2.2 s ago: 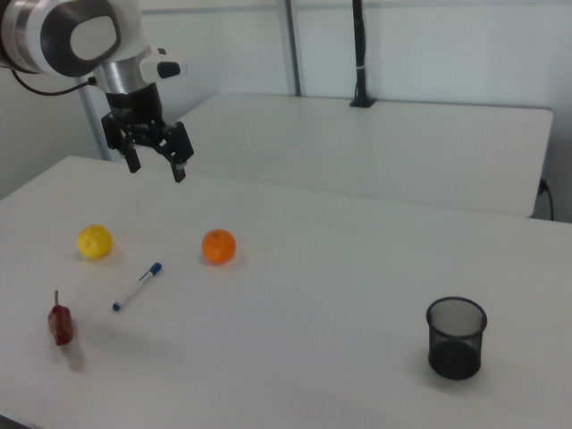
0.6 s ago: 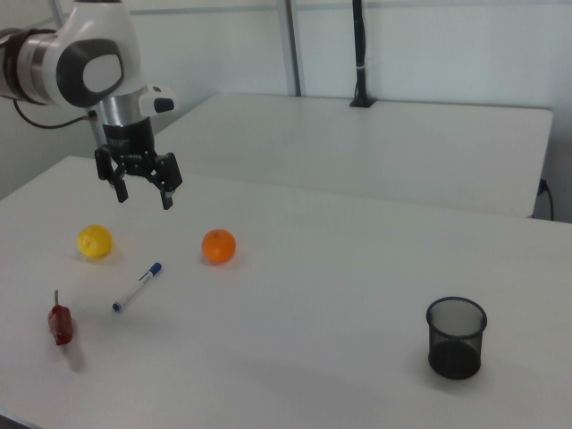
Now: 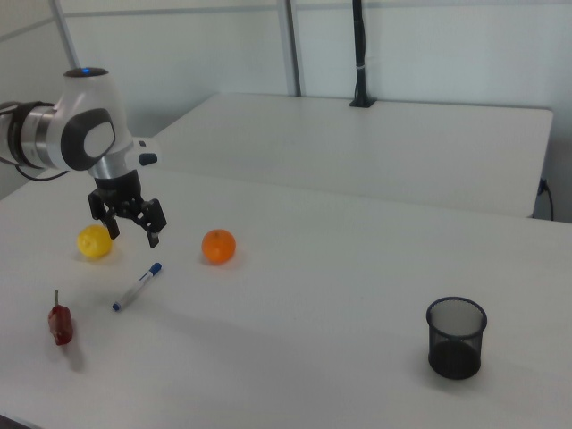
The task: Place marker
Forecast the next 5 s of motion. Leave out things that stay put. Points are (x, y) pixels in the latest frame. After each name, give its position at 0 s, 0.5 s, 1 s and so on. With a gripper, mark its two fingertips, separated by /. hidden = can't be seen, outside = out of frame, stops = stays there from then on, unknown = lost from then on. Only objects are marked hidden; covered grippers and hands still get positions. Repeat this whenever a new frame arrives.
white marker with blue cap: (137, 287) (137, 287) (138, 287) (139, 287) (141, 288) (142, 282) (143, 268) (144, 255) (147, 229) (150, 203) (204, 192)
gripper: (153, 245)/(117, 237) (155, 264)/(122, 258) (160, 276)/(130, 270) (158, 281)/(132, 276) (156, 284)/(137, 281) (147, 285)/(141, 284) (150, 281)/(144, 281) (151, 252)/(145, 251) (153, 213)/(147, 212) (160, 192)/(153, 190) (176, 180)/(169, 177)

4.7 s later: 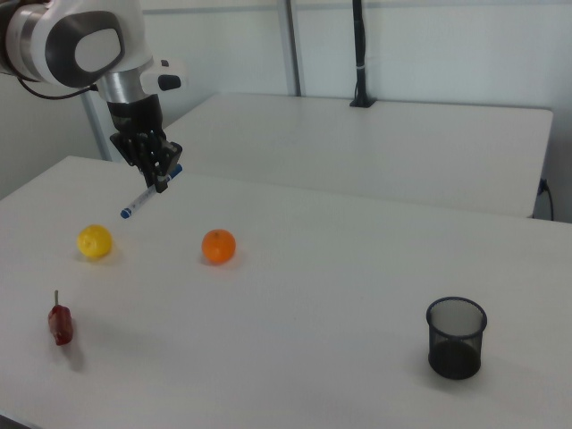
white marker with blue cap: (152, 191) (244, 193) (335, 194) (418, 201) (453, 242) (478, 277) (468, 290) (461, 304) (462, 320) (463, 331) (463, 331)
gripper: (161, 189)/(155, 187) (206, 168)/(200, 165) (319, 158)/(313, 155) (429, 196)/(422, 193) (481, 245)/(474, 240) (486, 276)/(480, 271) (476, 298)/(470, 293) (474, 301)/(458, 289) (480, 304)/(444, 276) (467, 280)/(431, 250) (386, 234)/(352, 201)

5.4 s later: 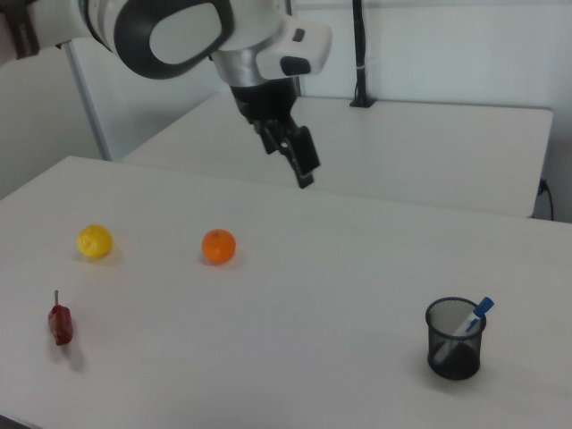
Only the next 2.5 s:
gripper: (308, 182)/(276, 152) (218, 162)/(185, 139) (189, 166)/(148, 155) (201, 171)/(156, 164) (197, 170)/(153, 163) (195, 170)/(152, 162)

